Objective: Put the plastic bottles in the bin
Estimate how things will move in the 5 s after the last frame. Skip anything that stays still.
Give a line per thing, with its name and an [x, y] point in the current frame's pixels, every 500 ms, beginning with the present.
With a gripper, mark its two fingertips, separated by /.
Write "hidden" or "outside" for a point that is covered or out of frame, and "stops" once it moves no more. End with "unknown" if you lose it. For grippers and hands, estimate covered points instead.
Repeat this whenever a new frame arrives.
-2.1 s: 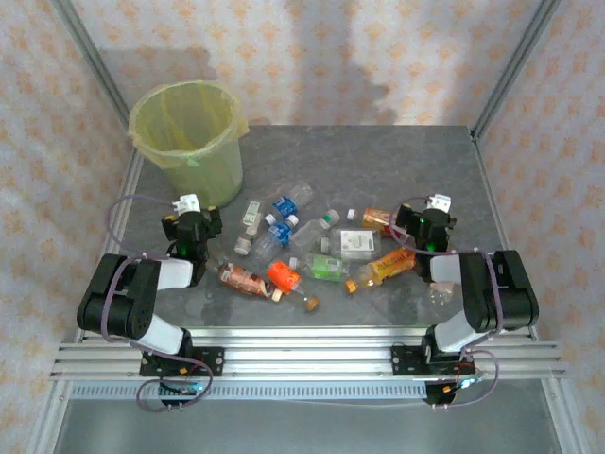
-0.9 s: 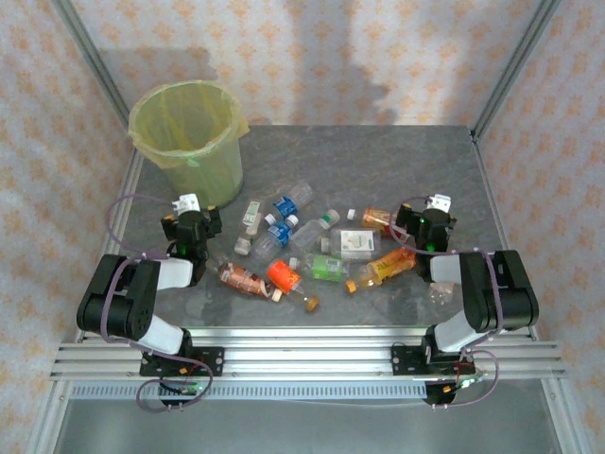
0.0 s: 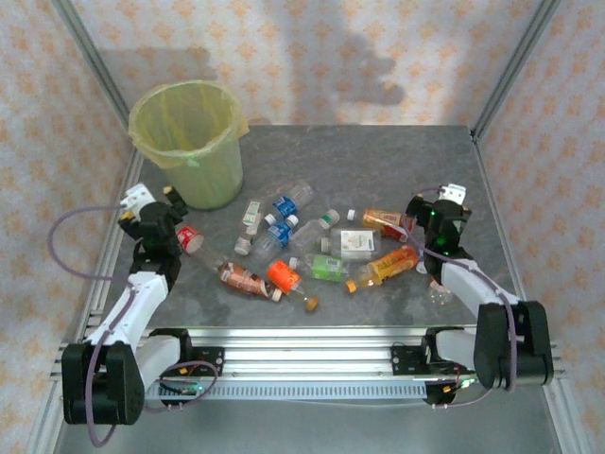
green bin with yellow liner: [191, 144] [191, 144] [191, 144] [191, 144] [217, 147] [233, 146] [245, 144] [251, 143] stops
clear soda bottle with orange cap and label: [441, 281] [441, 281] [441, 281] [441, 281] [441, 281] [441, 281] [441, 281] [442, 280] [445, 277] [451, 272] [456, 267]
robot's left gripper: [132, 211]/[165, 191] [101, 201]/[125, 172] [117, 180]/[130, 151] [137, 157]/[148, 131] [176, 147]/[191, 124] [196, 139]/[210, 117] [215, 139]/[228, 117] [223, 140]/[235, 117] [210, 140]/[221, 117] [160, 134]/[173, 107] [137, 152]/[155, 122]
robot's right gripper: [421, 196]/[455, 206] [429, 189]/[462, 203] [424, 194]/[458, 207] [418, 191]/[452, 205] [424, 204]/[455, 223] [433, 214]/[462, 237] [439, 224]/[466, 249] [428, 233]/[450, 254] [423, 230]/[444, 250] [422, 226]/[443, 244] [430, 228]/[447, 242]

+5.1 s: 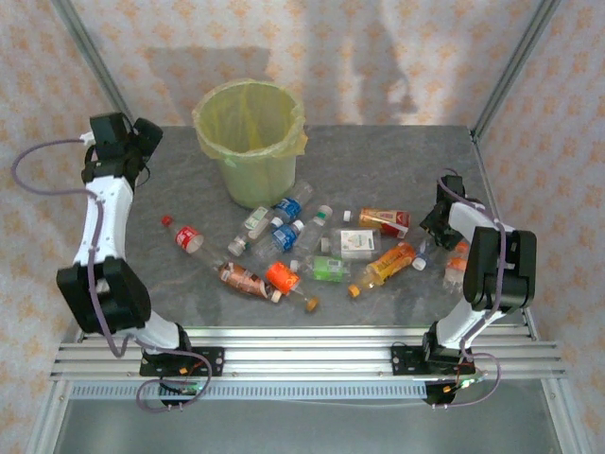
small clear bottle with white cap: [430, 245] [403, 197] [375, 148] [348, 100] [317, 102] [285, 103] [266, 106] [265, 111] [264, 114] [258, 128] [251, 141]
robot's left gripper: [132, 162]/[150, 132] [126, 196]/[145, 164] [128, 213]/[148, 181] [138, 225]/[157, 195] [144, 227]/[164, 197] [149, 228]/[169, 199] [151, 232]/[170, 202] [153, 236]/[172, 207] [154, 238]/[173, 209] [152, 242]/[172, 213] [150, 253]/[171, 224]
robot's right gripper: [432, 229]/[447, 241] [439, 226]/[450, 234] [429, 172]/[441, 180] [341, 83]/[354, 87] [279, 70]/[291, 71] [257, 77]/[268, 78] [253, 93]/[266, 93] [253, 102]/[266, 101] [250, 105]/[267, 102] [246, 107]/[270, 101] [243, 108]/[272, 100]

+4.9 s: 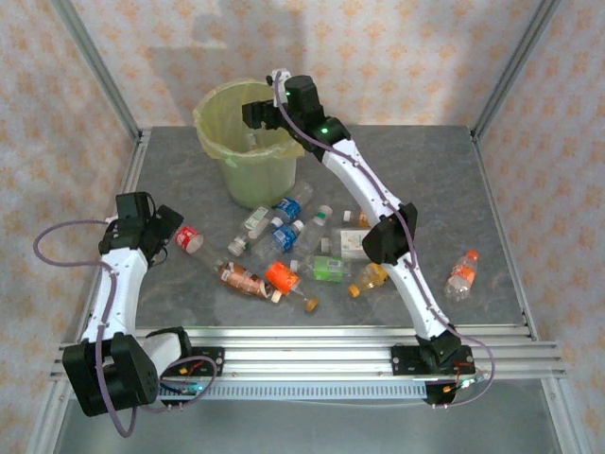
cola bottle with red cap: [196, 244] [196, 244] [196, 244] [196, 244] [187, 233] [165, 206] [146, 172] [151, 96] [221, 64] [235, 85] [242, 105]
robot's left gripper: [151, 250]/[171, 221] [163, 258]/[184, 229] [174, 257]/[197, 231] [178, 250]/[200, 226] [179, 246]/[194, 227] [167, 231]/[178, 215] [113, 168]/[126, 151] [128, 82]/[146, 68] [201, 42]/[222, 38] [217, 58]/[237, 55] [229, 86]/[247, 85]
robot's right gripper: [244, 108]/[270, 102] [269, 87]/[306, 84] [322, 147]/[360, 146] [383, 177]/[420, 188] [387, 187]/[422, 200] [389, 184]/[424, 199] [390, 183]/[425, 199] [388, 185]/[422, 201] [390, 184]/[424, 201] [392, 186]/[425, 204] [412, 199]/[444, 221]

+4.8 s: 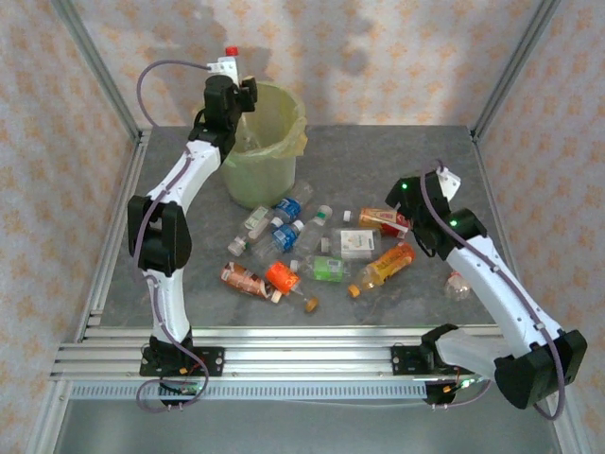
cola bottle with red cap: [241, 98] [242, 115] [243, 131] [265, 142] stops
clear soda bottle with orange cap and label: [462, 276] [462, 276] [462, 276] [462, 276] [462, 276] [457, 265] [449, 245] [437, 215] [378, 174] [341, 160] [321, 153]
robot's left gripper: [227, 80]/[246, 79] [230, 87]/[249, 85] [229, 94]/[254, 93] [225, 95]/[257, 93] [213, 85]/[249, 80] [187, 68]/[226, 58] [180, 80]/[219, 67] [193, 92]/[229, 78] [255, 98]/[284, 85] [310, 118]/[333, 113] [309, 126]/[329, 122]
robot's right gripper: [403, 192]/[435, 212] [431, 211]/[461, 237] [456, 254]/[478, 286] [450, 264]/[469, 295] [450, 270]/[469, 298] [448, 269]/[465, 290] [448, 269]/[460, 282] [428, 215]/[442, 225] [364, 182]/[379, 183] [316, 168]/[330, 164] [308, 163]/[322, 159]

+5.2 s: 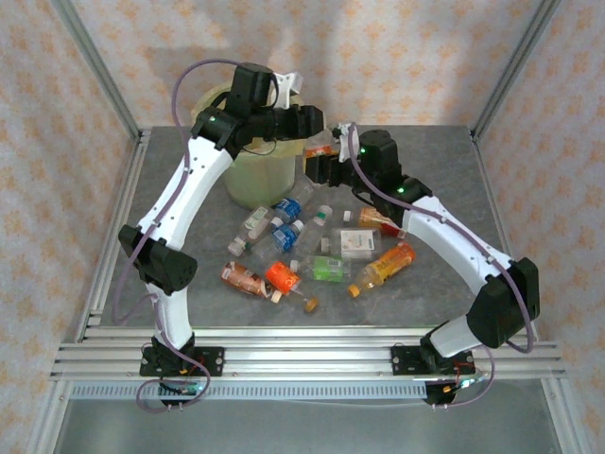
clear soda bottle with orange cap and label: [319, 151] [316, 141] [267, 96] [256, 108] [253, 128] [245, 142] [243, 150] stops
robot's left gripper: [312, 125]/[325, 123] [308, 114]/[315, 113] [248, 66]/[257, 63] [242, 77]/[251, 77] [248, 106]/[256, 107] [244, 120]/[252, 122] [241, 140]/[249, 142] [234, 139]/[257, 146] [223, 121]/[256, 127] [199, 104]/[239, 101] [189, 143]/[227, 132]
robot's right gripper: [305, 161]/[319, 158] [300, 164]/[328, 158] [325, 161]/[358, 160] [362, 178]/[398, 187] [376, 184]/[413, 197] [379, 188]/[415, 201] [379, 192]/[415, 204] [393, 200]/[428, 217] [401, 232]/[431, 254] [390, 249]/[415, 274] [383, 250]/[406, 274]

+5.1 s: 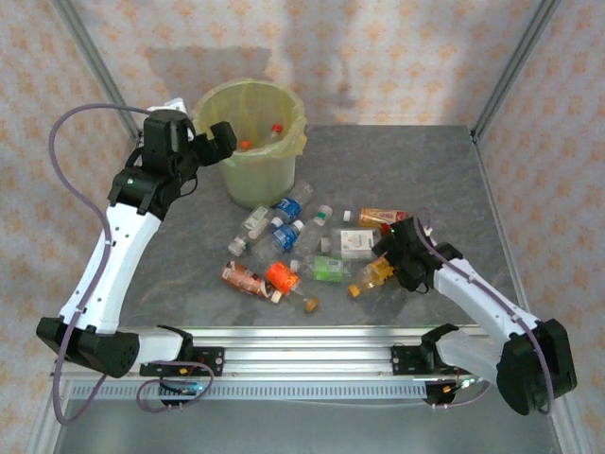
orange juice bottle with yellow cap: [383, 269] [384, 271] [386, 277] [387, 273] [387, 252] [352, 205] [334, 190] [320, 184] [317, 182] [301, 164] [280, 138]
robot's left gripper: [187, 144]/[224, 131] [188, 143]/[224, 128] [190, 144]/[225, 129] [188, 144]/[224, 128] [191, 144]/[226, 128] [248, 143]/[277, 135] [297, 147]/[320, 147] [312, 150]/[334, 153] [320, 150]/[329, 152] [310, 143]/[321, 144] [243, 77]/[260, 78]
robot's right gripper: [382, 251]/[404, 274] [379, 260]/[399, 281] [379, 271]/[399, 291] [382, 279]/[399, 292] [379, 245]/[395, 255] [334, 199]/[348, 199] [309, 186]/[319, 181] [301, 185]/[310, 179] [296, 184]/[305, 178] [297, 186]/[316, 176] [327, 178]/[354, 171]

